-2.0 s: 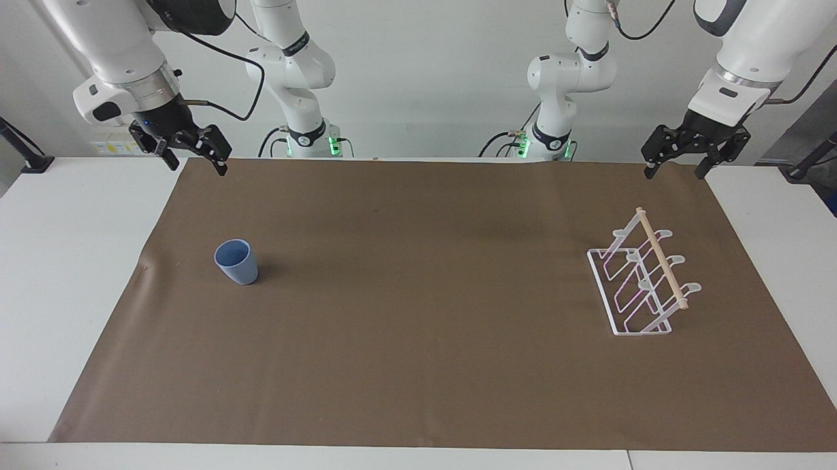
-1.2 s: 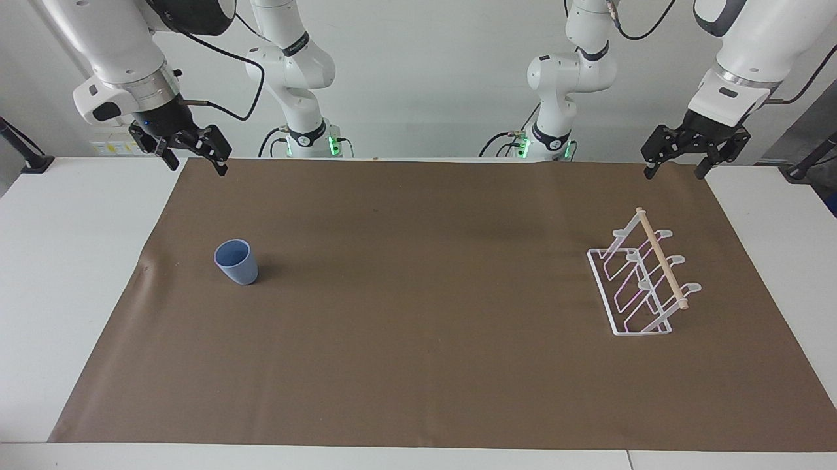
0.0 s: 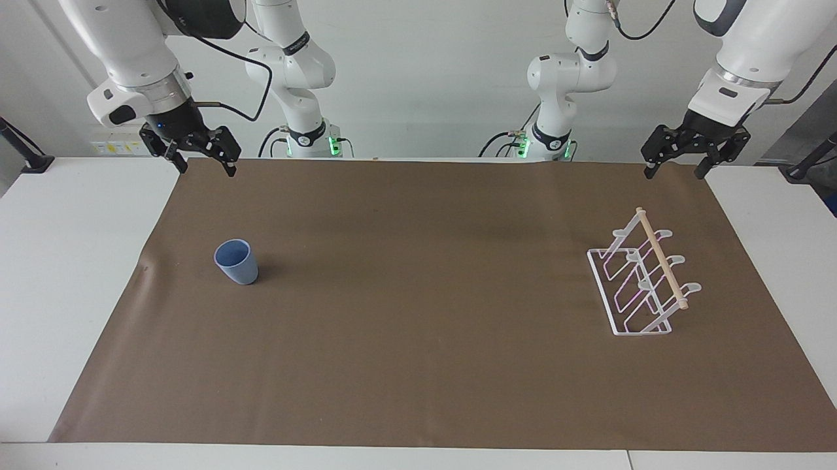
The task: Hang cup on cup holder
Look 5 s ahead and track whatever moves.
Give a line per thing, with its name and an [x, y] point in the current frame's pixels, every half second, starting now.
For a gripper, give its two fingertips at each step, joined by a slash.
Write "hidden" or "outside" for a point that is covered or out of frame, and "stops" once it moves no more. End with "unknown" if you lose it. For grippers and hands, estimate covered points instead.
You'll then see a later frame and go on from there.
blue cup: [237, 262] [237, 262] [237, 262] [237, 262] [237, 262] [237, 262] [239, 260] [245, 260] [263, 265] [337, 256] [390, 243]
robot's left gripper: [651, 175]/[698, 174] [651, 175]/[698, 174] [651, 175]/[698, 174] [651, 175]/[698, 174] [651, 175]/[698, 174] [651, 175]/[698, 174] [651, 175]/[698, 174] [643, 173]/[691, 173] [624, 171]/[668, 172] [596, 165]/[628, 165] [583, 175]/[589, 159]
robot's right gripper: [186, 170]/[231, 173] [207, 204]/[249, 206] [220, 222]/[259, 224] [230, 246]/[268, 246] [235, 251]/[271, 250] [249, 253]/[263, 253] [255, 253]/[257, 253] [262, 254]/[264, 254] [303, 249]/[305, 248] [360, 237]/[362, 236] [417, 216]/[418, 214]

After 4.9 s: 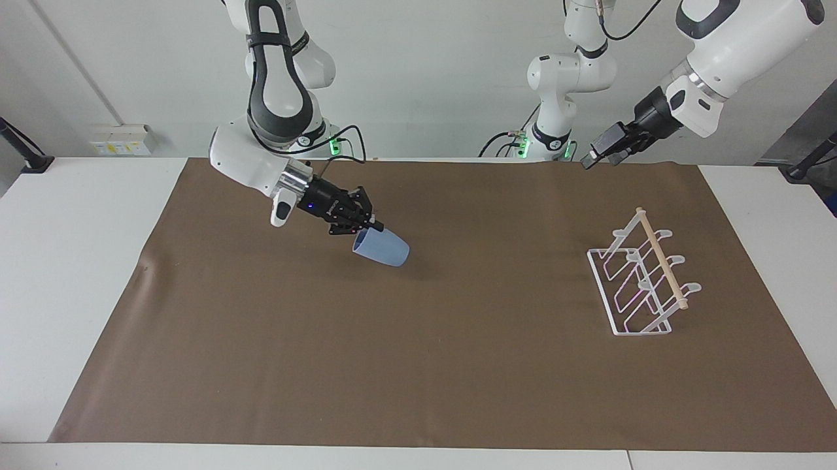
blue cup: [381, 247] [462, 218] [506, 181] [520, 169] [521, 168] [518, 171] stops
robot's left gripper: [583, 173]/[593, 159] [571, 189]/[560, 167] [545, 192]/[533, 170] [559, 198]/[541, 176] [557, 196]/[542, 178] [548, 195]/[539, 182] [546, 196]/[540, 185] [545, 190]/[537, 176] [533, 189]/[528, 177] stops
robot's right gripper: [411, 218]/[412, 217] [460, 200]/[461, 198] [505, 159]/[506, 157] [518, 146]/[520, 143] [518, 146]/[519, 144] [515, 149]/[516, 147] [513, 150]/[515, 148] [515, 149]/[517, 146] [513, 150]/[515, 148] [513, 151]/[514, 149] [508, 159]/[518, 140]

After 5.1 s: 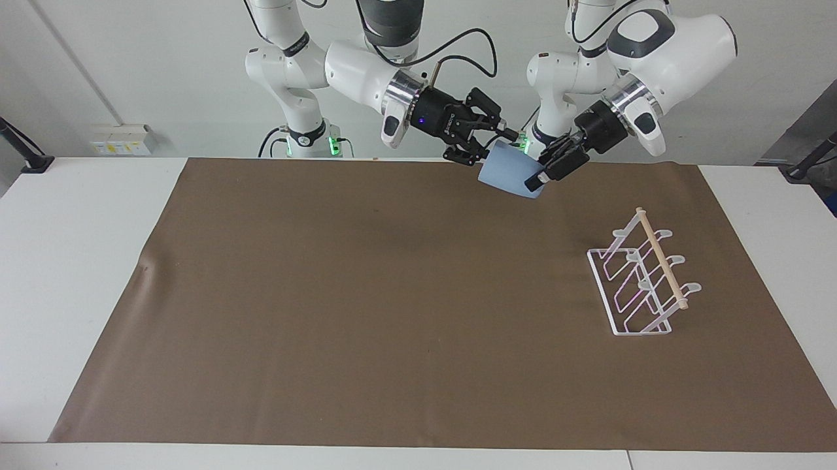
blue cup: [513, 171] [521, 176] [584, 199] [627, 212] [653, 240] [652, 260] [651, 272] [650, 278] [649, 281] [631, 296] [627, 296]
robot's left gripper: [530, 188]/[527, 178] [546, 196]/[550, 188] [590, 211]/[608, 203] [626, 216]/[655, 216] [652, 247]/[684, 247] [649, 272]/[681, 272] [648, 281]/[679, 280] [649, 282]/[679, 281] [650, 282]/[680, 280] [636, 272]/[676, 271] [634, 217]/[676, 219]
robot's right gripper: [505, 161]/[518, 139] [496, 166]/[518, 128] [476, 182]/[508, 141] [432, 202]/[464, 165] [358, 202]/[390, 171] [261, 204]/[306, 190] [211, 193]/[256, 194] [199, 192]/[244, 195] [196, 192]/[240, 195] stops

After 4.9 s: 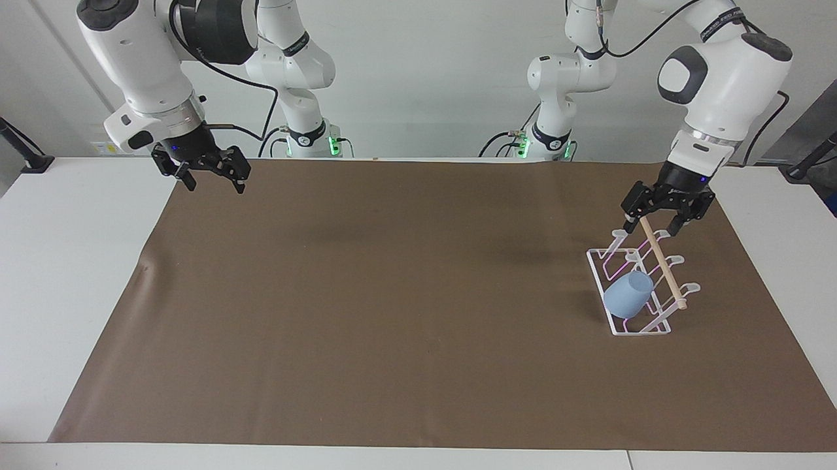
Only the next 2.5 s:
robot's left gripper: [631, 231]/[672, 233] [640, 186]/[686, 186] [645, 175]/[691, 175] [645, 179]/[691, 179] [638, 178]/[683, 178] [638, 176]/[683, 176]

